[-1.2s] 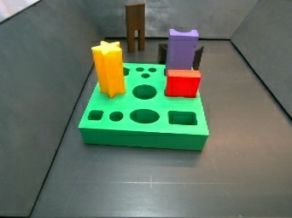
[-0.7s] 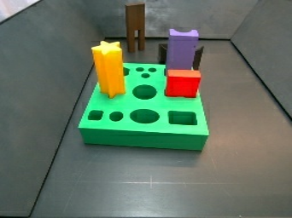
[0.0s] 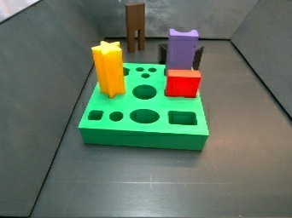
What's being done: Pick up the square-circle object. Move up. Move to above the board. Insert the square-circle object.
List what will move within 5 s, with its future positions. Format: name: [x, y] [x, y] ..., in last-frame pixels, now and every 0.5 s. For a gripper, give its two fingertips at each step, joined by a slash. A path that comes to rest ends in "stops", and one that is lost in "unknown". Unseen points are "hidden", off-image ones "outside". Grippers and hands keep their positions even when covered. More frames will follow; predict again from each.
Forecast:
brown two-legged block: [136, 25] [136, 25] [136, 25] [136, 25] [136, 25] [136, 25] [137, 23] [136, 10] [133, 3] [129, 0] [127, 0]
gripper: outside/[123, 2] [149, 2]/[124, 5] [148, 8]/[124, 11] [148, 16]/[125, 19] [141, 17]/[131, 19] [141, 17]/[131, 18] [143, 14]/[133, 16] outside/[131, 0] outside outside outside

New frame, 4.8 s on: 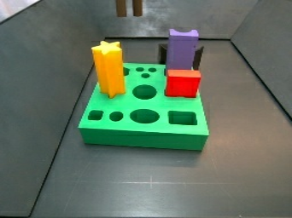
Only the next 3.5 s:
brown two-legged block: [128, 0] [127, 0] [132, 0] [135, 0] [116, 5] [102, 41] [99, 59] [98, 71]
gripper: outside outside outside outside outside [117, 27]/[91, 26] [113, 59]/[89, 57] [113, 66]/[89, 64]

